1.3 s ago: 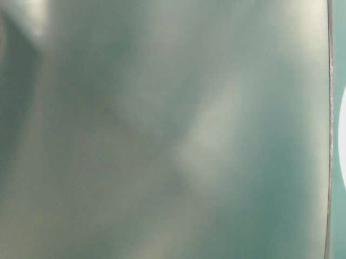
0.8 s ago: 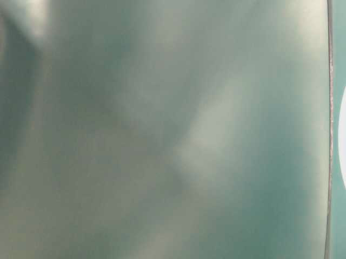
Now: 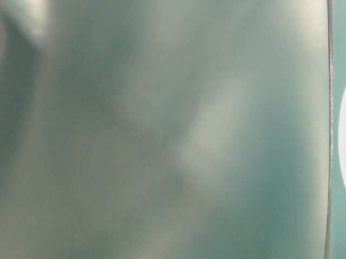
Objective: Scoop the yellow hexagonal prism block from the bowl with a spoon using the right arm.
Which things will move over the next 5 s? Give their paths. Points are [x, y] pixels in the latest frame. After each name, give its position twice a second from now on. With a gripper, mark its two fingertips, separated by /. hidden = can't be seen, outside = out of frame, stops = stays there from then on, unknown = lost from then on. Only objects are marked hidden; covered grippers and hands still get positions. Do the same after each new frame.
red plastic spoon: hidden hidden hidden hidden hidden [344, 31] [319, 41] [328, 49] [337, 56] [345, 64] [345, 78]

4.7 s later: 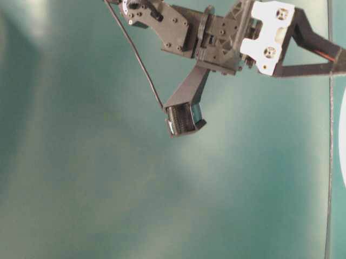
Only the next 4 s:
red plastic spoon: [345, 68] [345, 85] hidden [345, 133] [337, 132] [282, 118] [248, 110] [244, 112] [239, 115]
yellow hexagonal prism block: hidden hidden hidden hidden [344, 178] [284, 156] [247, 142] [243, 145] [236, 149]
black robot gripper: outside outside outside [342, 132]/[344, 128] [324, 120]/[327, 116] [269, 100]/[274, 95] [235, 87]/[241, 83] [231, 89]/[237, 85] [226, 92]/[233, 87]

